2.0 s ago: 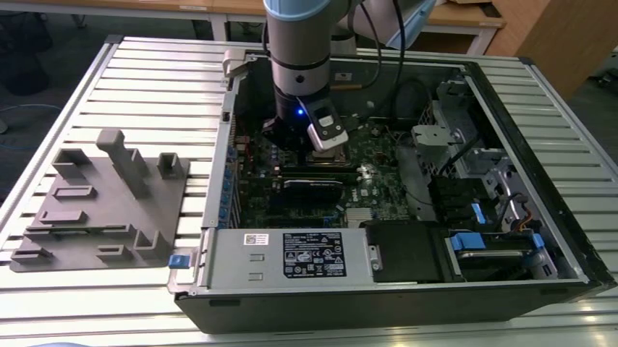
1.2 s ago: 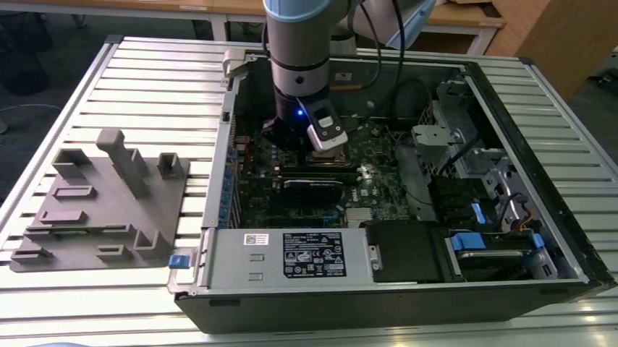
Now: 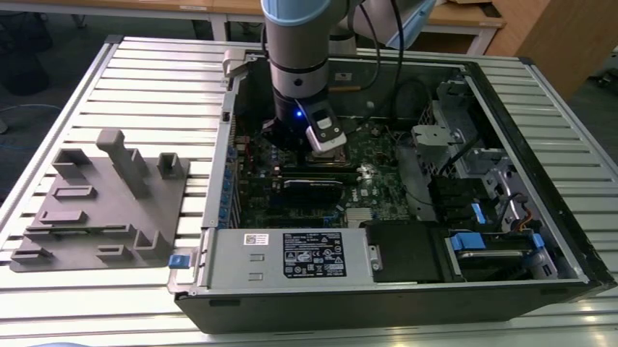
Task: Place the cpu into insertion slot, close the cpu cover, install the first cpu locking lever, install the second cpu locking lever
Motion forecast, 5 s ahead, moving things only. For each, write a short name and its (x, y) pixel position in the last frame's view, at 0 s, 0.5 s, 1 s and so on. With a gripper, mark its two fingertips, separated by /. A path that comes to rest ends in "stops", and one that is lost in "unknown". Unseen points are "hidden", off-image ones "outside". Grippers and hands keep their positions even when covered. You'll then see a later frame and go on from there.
gripper: (302, 163)/(302, 163) (302, 163)/(301, 163) (301, 163)/(301, 163) (302, 160)/(301, 160) (302, 153)/(302, 153) (303, 145)/(303, 145) (303, 141)/(303, 141) (307, 142)/(306, 142) (311, 142)/(311, 142) stops

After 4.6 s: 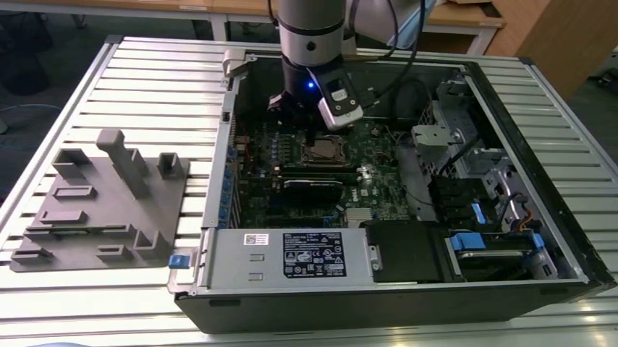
gripper: (311, 145)/(311, 145) (312, 146)/(311, 146) (313, 147)/(312, 147) (313, 149)/(312, 149) (313, 150)/(312, 150) (312, 152)/(312, 152) (312, 155)/(312, 155) (309, 158)/(309, 158) (307, 161)/(307, 161) stops

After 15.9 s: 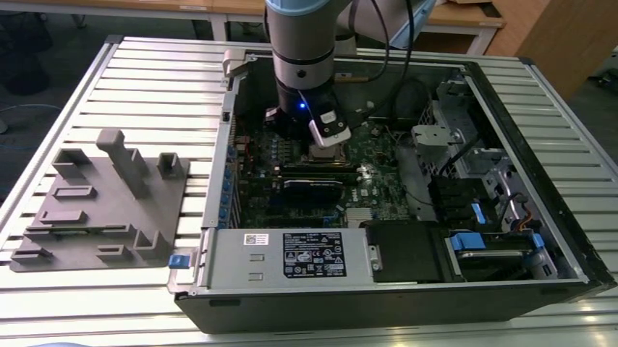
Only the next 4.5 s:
gripper: (306, 153)/(306, 153) (306, 152)/(306, 152) (306, 152)/(306, 152) (306, 152)/(306, 152) (307, 149)/(306, 149) (307, 149)/(307, 149) (309, 149)/(309, 149) (315, 149)/(315, 149) (322, 149)/(322, 149) (325, 148)/(324, 148)

